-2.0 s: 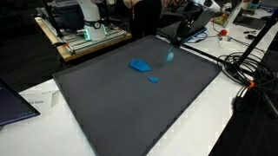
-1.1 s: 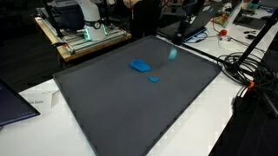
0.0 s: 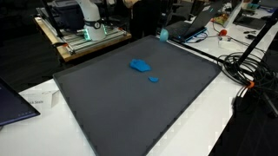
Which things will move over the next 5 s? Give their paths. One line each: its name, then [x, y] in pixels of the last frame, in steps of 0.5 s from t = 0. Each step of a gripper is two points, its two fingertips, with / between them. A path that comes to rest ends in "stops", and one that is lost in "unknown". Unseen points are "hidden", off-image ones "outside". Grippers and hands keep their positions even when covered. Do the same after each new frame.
light blue scoop: [164, 32] [160, 28] [158, 27] [152, 30] [142, 35] [135, 42] [132, 51] [133, 54] [133, 54] [133, 56] [133, 57]
gripper: [163, 21]/[166, 18] [158, 14]/[162, 12] [156, 13]/[161, 12] [150, 19]/[156, 17] [139, 25]/[146, 22] [130, 36]/[137, 33] [128, 45]/[136, 42] [129, 49]/[136, 46] [129, 49]/[136, 46] [129, 52]/[136, 50] [130, 54]/[137, 52]

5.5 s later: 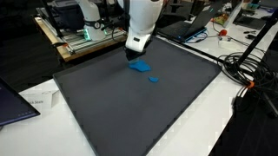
light blue scoop: [133, 59] [134, 60] [134, 61] [135, 62] [135, 63] [135, 63] [135, 63] [135, 63] [136, 63] [137, 64] [140, 67]
gripper: [131, 56]/[138, 53] [132, 58]/[139, 55] [133, 60]/[140, 57] [133, 61]/[140, 59] [133, 62]/[141, 60] [133, 62]/[141, 60] [133, 62]/[140, 60] [133, 61]/[140, 58] [132, 59]/[139, 57] [132, 58]/[140, 56] [134, 60]/[142, 58]

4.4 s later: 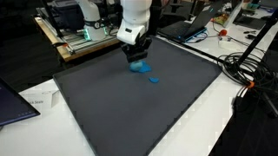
light blue scoop: [136, 64] [139, 66] [144, 68] [148, 69] [154, 69] [159, 68] [159, 68] [158, 68] [156, 66] [154, 62] [152, 57]
gripper: [132, 58]/[139, 56] [133, 60]/[142, 57] [139, 61]/[147, 58] [142, 62]/[150, 59] [148, 61]/[156, 58] [153, 59]/[161, 56] [155, 59]/[162, 56] [155, 59]/[161, 56] [154, 56]/[157, 54] [153, 53]/[154, 50] [151, 49]/[151, 46]

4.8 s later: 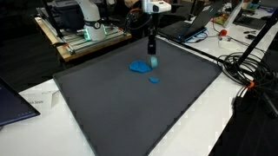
light blue scoop: [153, 59] [151, 54] [149, 48] [148, 43] [145, 42] [143, 44] [142, 47] [140, 51] [140, 53] [140, 55] [137, 60]
gripper: [152, 50]/[152, 47] [149, 48]/[148, 44] [148, 41]/[147, 37] [145, 35]/[145, 31] [139, 36]/[141, 31] [139, 38]/[140, 32] [135, 44]/[136, 38] [134, 48]/[134, 42] [133, 49]/[134, 43] [131, 51]/[132, 44] [128, 56]/[131, 49]

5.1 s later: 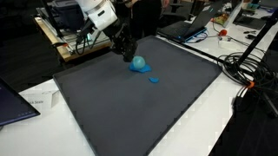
light blue scoop: [136, 60] [136, 60] [136, 61] [133, 61] [132, 60] [132, 61] [135, 61] [138, 61] [140, 62] [143, 62] [146, 62]
gripper: [127, 56]/[131, 49] [126, 57]/[131, 50] [125, 57]/[131, 50] [122, 57]/[128, 51] [122, 56]/[128, 50] [122, 56]/[129, 51] [126, 56]/[134, 52] [130, 54]/[138, 52] [133, 52]/[142, 51] [137, 52]/[146, 51] [141, 52]/[150, 51]

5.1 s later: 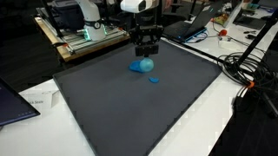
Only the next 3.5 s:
light blue scoop: [147, 62] [151, 59] [151, 57] [149, 54] [148, 51] [144, 49] [141, 47] [140, 45]
gripper: [141, 51]/[150, 51] [145, 50]/[154, 48] [150, 46]/[157, 43] [149, 43]/[155, 40] [144, 41]/[150, 38] [140, 39]/[146, 36] [138, 38]/[144, 35] [136, 34]/[142, 31]

